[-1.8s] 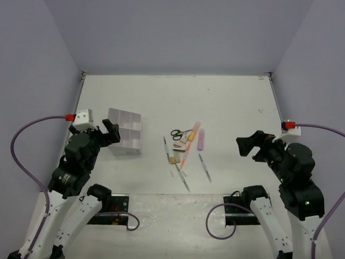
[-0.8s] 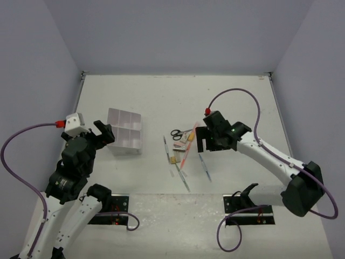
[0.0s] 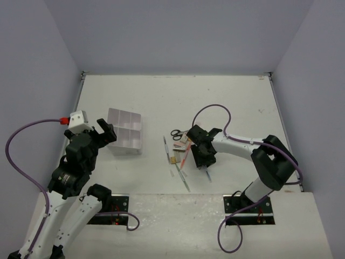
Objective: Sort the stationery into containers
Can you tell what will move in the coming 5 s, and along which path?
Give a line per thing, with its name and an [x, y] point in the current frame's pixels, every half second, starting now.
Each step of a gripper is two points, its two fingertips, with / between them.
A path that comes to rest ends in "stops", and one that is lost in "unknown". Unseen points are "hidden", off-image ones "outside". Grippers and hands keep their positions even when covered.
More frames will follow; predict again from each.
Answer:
blue pen: [205, 167] [202, 166] [204, 159] [212, 155] [216, 155] [216, 155] [216, 155] [216, 155] [211, 159] [194, 172] [184, 177]
clear pen cap: [172, 173] [172, 173] [172, 173] [172, 173] [172, 173] hidden hidden hidden hidden [168, 142] [174, 145]
robot's left gripper: [90, 131]/[111, 125] [91, 131]/[112, 125] [112, 128]/[132, 125] [158, 155]/[175, 155] [163, 166]/[173, 166] [164, 172]/[173, 171] [167, 173]/[174, 172] [169, 173]/[170, 173] [167, 163]/[167, 163] [162, 144]/[163, 144] [176, 145]/[176, 145]
robot's right gripper: [200, 168]/[207, 166] [202, 169]/[203, 169] [202, 159]/[202, 159] [215, 155]/[215, 155] [217, 156]/[217, 156] [217, 155]/[218, 155] [216, 155]/[216, 155] [215, 155]/[216, 155] [212, 158]/[212, 158] [191, 175]/[191, 175] [180, 180]/[180, 180]

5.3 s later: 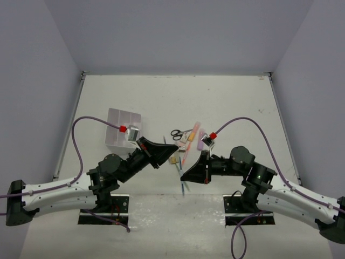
blue pen: [182, 176] [183, 176] [184, 176] [185, 175] [184, 173] [185, 171] [186, 169] [189, 164] stops
clear pen cap: [178, 147] [181, 149] [183, 149] [183, 150] [184, 150] [185, 151] [186, 151] [187, 148] [187, 144] stops
robot's left gripper: [177, 145]/[177, 145] [180, 146]/[180, 146] [181, 148]/[181, 148] [182, 148]/[182, 148] [183, 149]/[183, 149] [183, 151]/[183, 151] [186, 152]/[186, 152] [188, 152]/[190, 153] [190, 153]/[190, 153] [189, 152]/[189, 152] [183, 144]/[193, 153]
robot's right gripper: [181, 178]/[181, 177] [182, 177]/[182, 177] [184, 176]/[184, 176] [183, 175]/[183, 175] [183, 174]/[183, 174] [185, 173]/[185, 173] [186, 169]/[186, 169] [188, 162]/[188, 162] [186, 163]/[188, 160] [181, 162]/[181, 162] [182, 162]/[182, 162]

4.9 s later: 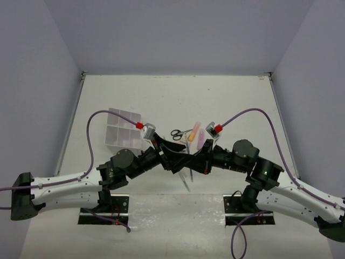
blue pen: [190, 161] [189, 164] [189, 165] [191, 164] [194, 160] [196, 158] [197, 156] [194, 152] [191, 155] [155, 128] hidden
clear pen cap: [187, 144] hidden hidden hidden hidden hidden hidden [187, 134] hidden hidden hidden
robot's left gripper: [185, 145]/[194, 155] [181, 136]/[190, 144] [188, 139]/[190, 140] [193, 139]/[193, 140] [193, 136]/[194, 137] [196, 134]/[196, 135] [189, 132]/[193, 134] [191, 138]/[195, 140] [193, 138]/[194, 138] [146, 112]/[147, 112] [95, 94]/[95, 94]
robot's right gripper: [182, 162]/[182, 162] [180, 165]/[181, 164] [181, 167]/[181, 166] [183, 165]/[184, 164] [186, 160]/[187, 159] [189, 156]/[190, 155] [186, 151]/[186, 150] [184, 151]/[184, 150] [181, 152]/[183, 150] [191, 154]/[203, 143] [194, 158]/[206, 147]

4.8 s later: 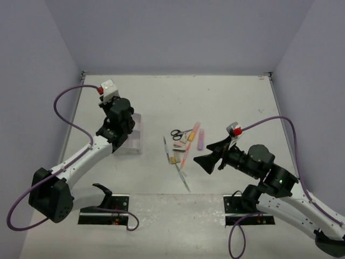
robot's left gripper: [104, 99]/[105, 99] [99, 92]/[100, 92] [101, 103]/[103, 102] [95, 110]/[111, 98] [102, 115]/[122, 109] [107, 129]/[126, 127] [111, 128]/[130, 127] stops
robot's right gripper: [194, 157]/[206, 146] [193, 158]/[205, 147] [193, 158]/[205, 147] [191, 157]/[204, 147] [186, 150]/[202, 151] [179, 165]/[188, 163] [178, 177]/[185, 174] [176, 178]/[182, 175] [178, 179]/[183, 177] stops

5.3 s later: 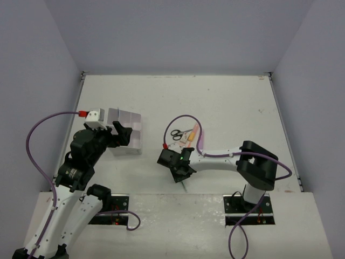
green pen: [180, 178] [177, 179] [177, 178] [196, 175] [209, 172] [215, 171] [220, 170] stops
robot's left gripper: [112, 128]/[131, 128] [112, 128]/[131, 128] [112, 128]/[130, 128] [111, 129]/[130, 127] [145, 152]/[165, 150] [164, 160]/[182, 155] [176, 170]/[189, 164] [176, 174]/[186, 170] [176, 174]/[185, 170] [177, 174]/[183, 172] [180, 175]/[183, 174]
robot's right gripper: [178, 180]/[182, 178] [178, 180]/[179, 179] [176, 180]/[177, 179] [194, 174]/[196, 174] [209, 171]/[211, 171] [217, 171]/[219, 170] [219, 170]/[220, 170] stops

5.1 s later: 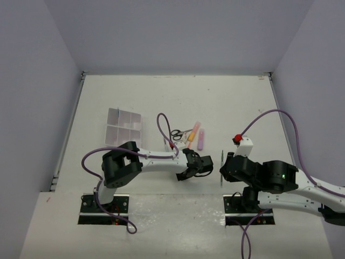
green pen: [222, 168] [222, 168] [222, 168] [216, 169] [202, 172] [175, 171] [162, 168] [162, 165] [164, 163] stops
clear pen cap: hidden hidden hidden hidden hidden [149, 130] [154, 133] [159, 136] [160, 137] [161, 138] [162, 139]
robot's left gripper: [179, 175]/[183, 174] [180, 176]/[184, 175] [181, 177]/[183, 176] [177, 175]/[177, 175] [156, 131]/[156, 131] [142, 118]/[142, 118] [156, 131]/[156, 131] [158, 133]/[158, 133] [159, 134]/[159, 134] [160, 134]/[160, 134] [162, 136]/[162, 136]
robot's right gripper: [221, 169]/[222, 169] [221, 169]/[222, 169] [221, 169]/[222, 169] [220, 169]/[222, 169] [201, 173]/[202, 173] [172, 173]/[173, 172] [158, 168]/[159, 167] [161, 166]/[162, 165] [163, 165]/[164, 164] stops

